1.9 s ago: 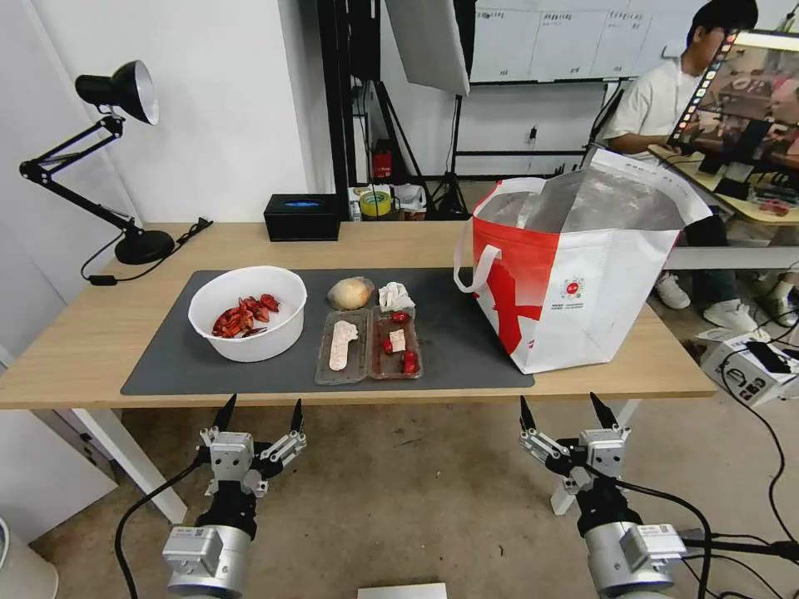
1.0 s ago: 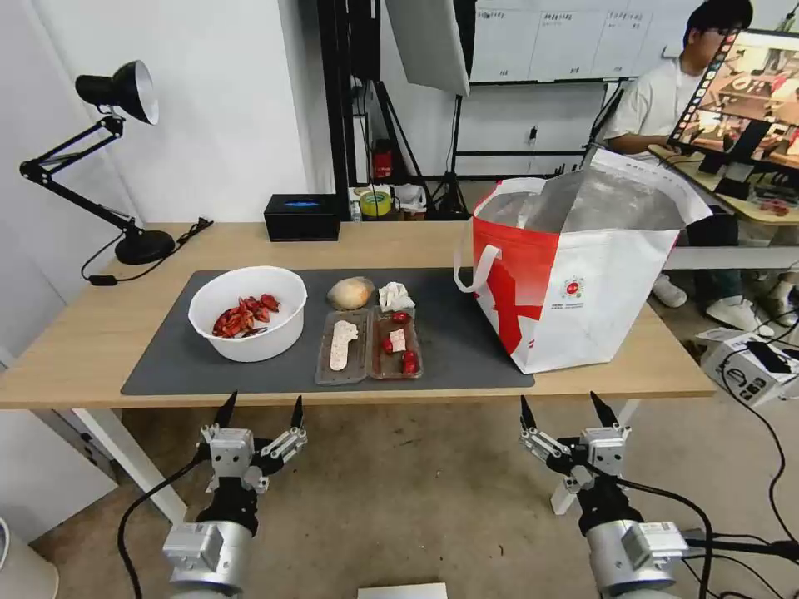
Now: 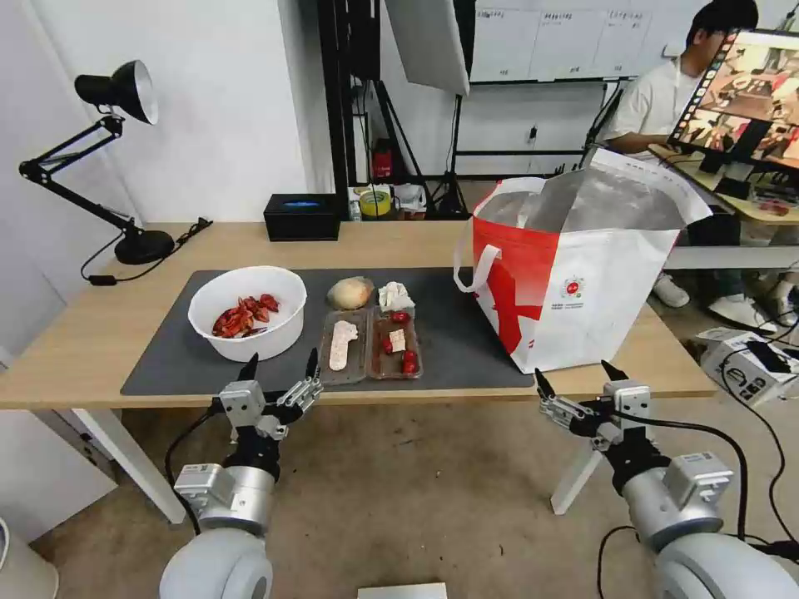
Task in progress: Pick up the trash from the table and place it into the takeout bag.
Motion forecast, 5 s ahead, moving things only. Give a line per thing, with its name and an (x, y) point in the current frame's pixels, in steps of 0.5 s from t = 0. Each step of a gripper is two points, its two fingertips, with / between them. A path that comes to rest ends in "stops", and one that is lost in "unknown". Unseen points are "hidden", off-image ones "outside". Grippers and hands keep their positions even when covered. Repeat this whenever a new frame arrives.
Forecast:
robot's left gripper: (255, 355)/(316, 348) (260, 387)/(313, 368) (321, 397)/(350, 356) (346, 391)/(375, 351) (350, 391)/(380, 352) (353, 389)/(381, 350) (352, 383)/(378, 343) (345, 378)/(370, 337) (347, 368)/(372, 329) (334, 357)/(364, 323) (343, 347)/(373, 315)
robot's right gripper: (606, 364)/(539, 371) (596, 368)/(532, 376) (589, 369)/(526, 377) (590, 373)/(527, 382) (592, 376)/(529, 385) (592, 378)/(529, 386) (591, 382)/(528, 389) (585, 384)/(523, 391) (584, 385)/(522, 392) stops

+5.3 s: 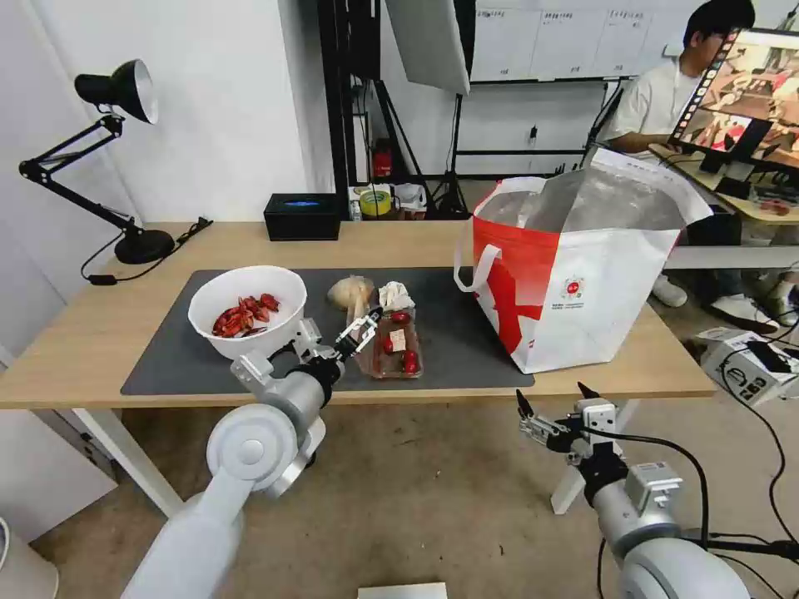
robot's left gripper: (351, 341)/(382, 309) (368, 337)/(402, 308) (388, 324)/(432, 316) (402, 316)/(431, 335) (408, 343)/(414, 348) (400, 350)/(400, 350) stops
robot's right gripper: (580, 387)/(519, 394) (584, 388)/(522, 394) (591, 390)/(528, 396) (576, 382)/(518, 383) (553, 356)/(503, 354) (498, 339)/(463, 325) (453, 330)/(422, 307) (423, 335)/(389, 313) (414, 343)/(378, 322) (407, 344)/(370, 323) (403, 342)/(375, 327)

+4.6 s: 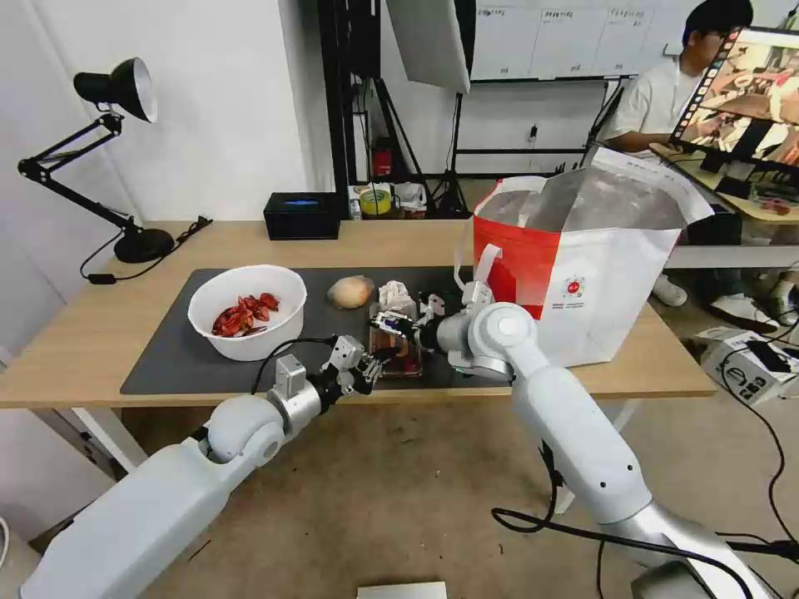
clear plastic clamshell box with leftovers: (396, 341) (391, 342) (391, 340) (394, 337) (425, 294) (474, 225) (531, 175) (569, 175) (553, 215) hidden hidden
robot's left gripper: (398, 349)/(398, 349) (398, 347)/(398, 347) (391, 344)/(391, 344) (354, 339)/(364, 345) (304, 326)/(340, 338) (287, 331)/(330, 345) (292, 346)/(334, 362) (302, 347)/(344, 364) (309, 345)/(350, 363) stops
robot's right gripper: (405, 345)/(368, 324) (403, 343)/(378, 330) (394, 338)/(391, 336) (394, 333)/(394, 333) (408, 308)/(408, 308) (439, 231)/(439, 230) (544, 155)/(544, 155) (591, 161)/(591, 160) (591, 186)/(583, 178) (596, 205)/(567, 177) (595, 185)/(555, 152)

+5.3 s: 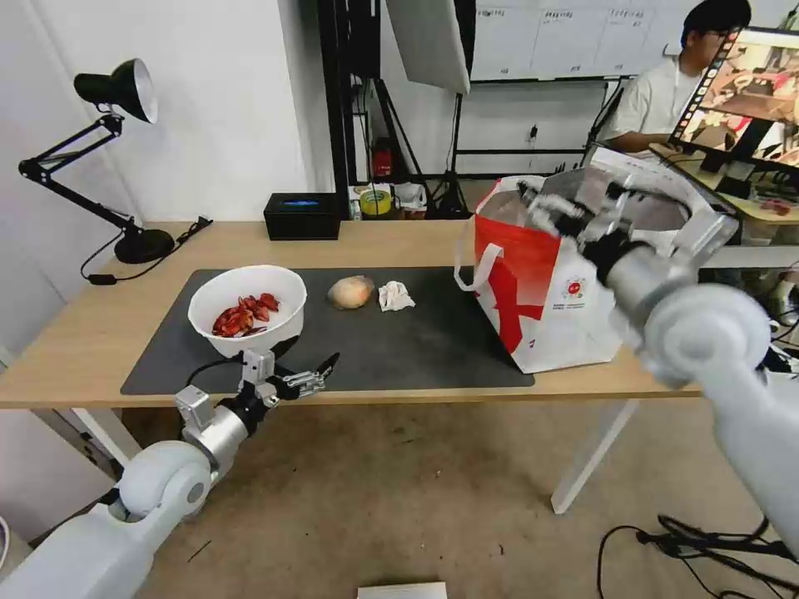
robot's left gripper: (295, 338)/(338, 355) (261, 353)/(306, 368) (243, 375)/(288, 388) (230, 391)/(275, 403) (231, 404)/(276, 417) (226, 408)/(272, 420) (222, 408)/(268, 420) (220, 406)/(267, 416) (218, 406)/(266, 416) (218, 406)/(266, 415) (212, 401)/(260, 410)
robot's right gripper: (564, 204)/(518, 189) (548, 280)/(496, 290) (564, 344)/(511, 357) (545, 393)/(494, 405) (540, 400)/(489, 411) (530, 402)/(480, 414) (514, 380)/(465, 392) (468, 338)/(422, 353) (423, 285)/(378, 296) (423, 277)/(379, 285) (427, 281)/(384, 289)

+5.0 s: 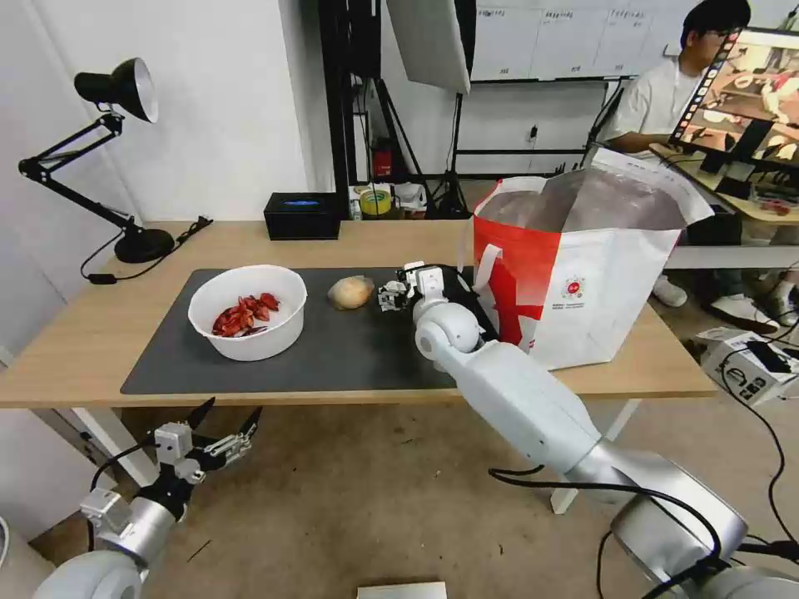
crumpled white tissue: (396, 297) (396, 297) (396, 297) (394, 290) (391, 281) (394, 263) (436, 193) (504, 153) (563, 151) (582, 158) hidden
robot's left gripper: (212, 401)/(260, 410) (211, 399)/(260, 408) (212, 398)/(261, 407) (215, 390)/(264, 400) (212, 389)/(261, 399) (212, 391)/(261, 401) (214, 391)/(263, 401) (224, 388)/(273, 399) (238, 387)/(285, 398) stops
robot's right gripper: (427, 281)/(384, 289) (419, 284)/(378, 293) (412, 289)/(385, 294) (404, 295)/(399, 296) (395, 290)/(394, 290) (392, 275)/(391, 275) (432, 201)/(431, 201) (504, 155)/(504, 155) (574, 157)/(574, 157) (598, 173)/(570, 173) (618, 179)/(556, 179)

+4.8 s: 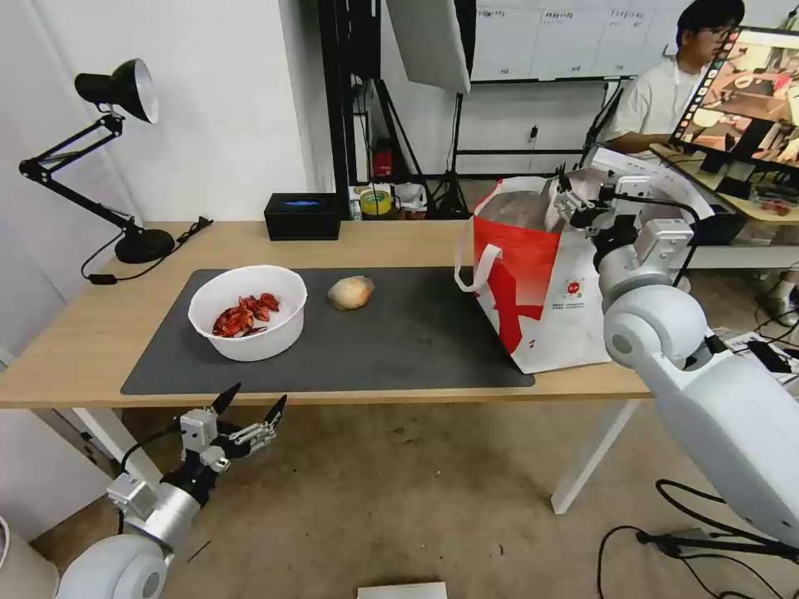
robot's left gripper: (238, 387)/(286, 398) (235, 385)/(283, 397) (234, 385)/(283, 396) (233, 386)/(282, 397) (229, 391)/(279, 402) (224, 398)/(273, 409) (222, 402)/(271, 413) (221, 401)/(270, 412) (222, 400)/(271, 411) (218, 402)/(267, 412) (215, 404)/(264, 413)
robot's right gripper: (612, 174)/(562, 175) (617, 182)/(553, 183) (593, 179)/(530, 182) (553, 246)/(493, 258) (549, 333)/(490, 346) (527, 396)/(471, 408) (522, 397)/(467, 409) (518, 388)/(464, 400) (476, 354)/(428, 364) (425, 286)/(379, 294) (391, 259)/(348, 265)

